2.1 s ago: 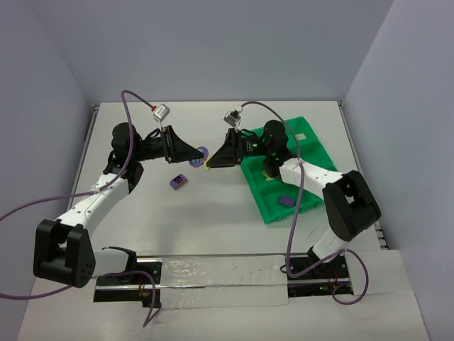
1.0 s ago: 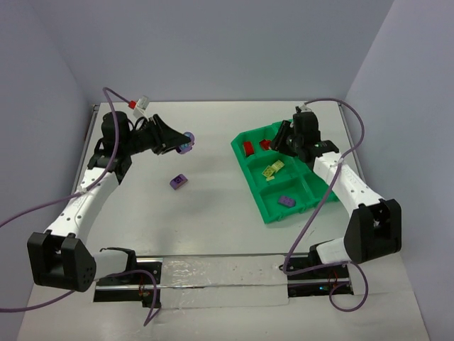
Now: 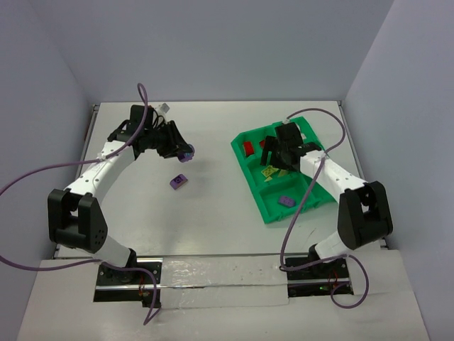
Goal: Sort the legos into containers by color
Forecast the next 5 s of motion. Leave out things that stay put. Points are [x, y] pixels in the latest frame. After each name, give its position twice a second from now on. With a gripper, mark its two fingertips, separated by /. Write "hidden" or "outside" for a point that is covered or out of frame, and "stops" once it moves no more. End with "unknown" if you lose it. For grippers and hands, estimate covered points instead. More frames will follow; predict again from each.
purple rounded lego with flower print: [185, 153] [197, 144] [202, 140] [201, 139] [199, 141] [197, 144] hidden hidden hidden hidden hidden
robot's left gripper: [186, 153]/[192, 150] [198, 146]/[202, 142] [207, 137]/[208, 134] [205, 136]/[206, 134] [202, 142]/[204, 139] [201, 143]/[204, 139] [201, 144]/[204, 140] [201, 144]/[204, 140] [202, 145]/[204, 141] [198, 145]/[205, 137] [196, 142]/[202, 136]
robot's right gripper: [262, 163]/[282, 166] [218, 146]/[233, 142] [209, 147]/[219, 143] [210, 145]/[218, 144] [205, 158]/[219, 145] [197, 157]/[211, 140] [191, 160]/[205, 142] [190, 157]/[202, 143] [192, 156]/[204, 143] stops

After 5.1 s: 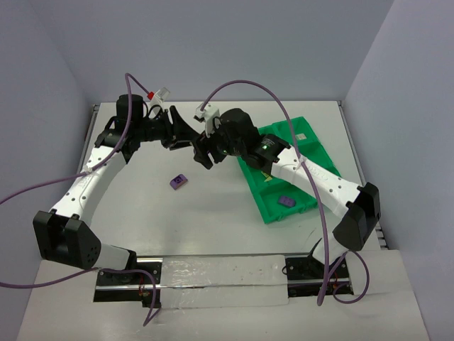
lime square lego: hidden hidden [186, 140] [187, 142] [189, 147] [184, 147] [185, 143] [189, 143] [199, 148] [201, 153] [203, 153]
robot's left gripper: [196, 142]/[202, 137] [197, 141]/[201, 138] [188, 135]/[192, 132] [189, 140]/[193, 137] [190, 146]/[195, 143] [184, 148]/[190, 145] [185, 142]/[191, 139] [190, 142]/[194, 138] [201, 147]/[204, 143] [204, 153]/[206, 149] [205, 152]/[206, 147]
robot's right gripper: [195, 158]/[207, 144] [196, 159]/[208, 145] [215, 169]/[228, 157] [270, 161]/[288, 161] [289, 178]/[306, 183] [288, 177]/[304, 183] [285, 188]/[301, 194] [285, 181]/[303, 187] [235, 145]/[248, 142] [214, 163]/[228, 154] [205, 160]/[218, 146]

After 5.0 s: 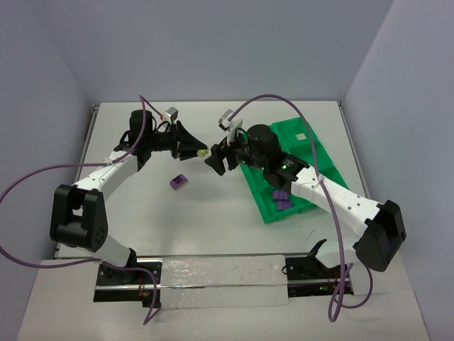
lime square lego: [203, 153] [202, 152] [201, 151] hidden [210, 153] [260, 157] [259, 176] stops
robot's left gripper: [205, 152]/[206, 147] [205, 150]/[206, 145] [205, 150]/[206, 145] [204, 151]/[206, 146] [196, 154]/[206, 140] [176, 160]/[195, 151] [167, 172]/[190, 168] [164, 177]/[183, 177] [176, 179]/[192, 181] [181, 186]/[197, 186] [174, 175]/[192, 173]
robot's right gripper: [205, 160]/[218, 146] [199, 155]/[213, 141] [198, 154]/[211, 144] [197, 151]/[203, 146] [204, 155]/[211, 151] [257, 155]/[265, 156] [257, 165]/[274, 167] [259, 158]/[277, 160] [260, 156]/[278, 158] [257, 157]/[275, 159] [250, 159]/[267, 159]

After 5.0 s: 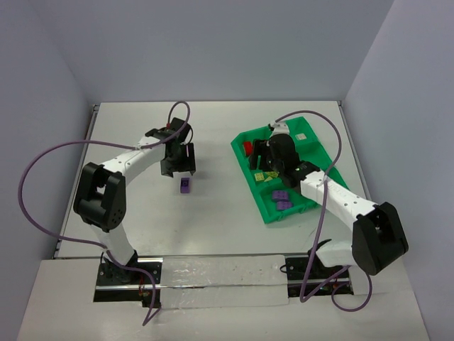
purple hollow rectangular lego: [184, 185] [186, 185] [201, 183] [216, 181] [218, 182] [219, 184] stops
robot's left gripper: [174, 176]/[192, 174] [174, 183]/[190, 181] [182, 186]/[188, 185] [210, 178]/[216, 178] [211, 187]/[229, 184] [191, 176]/[212, 170] [154, 189]/[174, 177] [152, 188]/[171, 175] [156, 188]/[176, 175] stops
robot's right gripper: [250, 159]/[267, 158] [252, 158]/[270, 158] [253, 160]/[270, 161] [254, 161]/[271, 161] [256, 163]/[274, 162] [237, 174]/[260, 168] [214, 178]/[236, 169] [213, 185]/[234, 179] [211, 186]/[229, 182] [212, 187]/[226, 184] [219, 183]/[227, 181]

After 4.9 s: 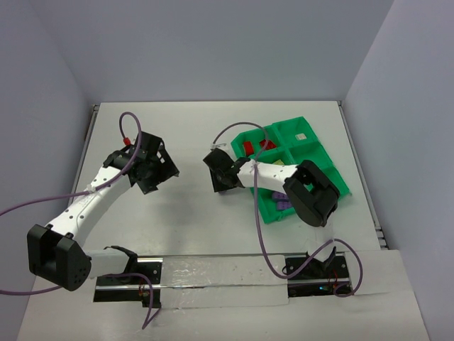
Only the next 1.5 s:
purple hollow rectangular lego: [221, 185] hidden hidden [296, 197]
robot's right gripper: [218, 187]/[226, 185] [265, 169]/[274, 171] [288, 192]/[296, 195] [281, 186]/[303, 193]

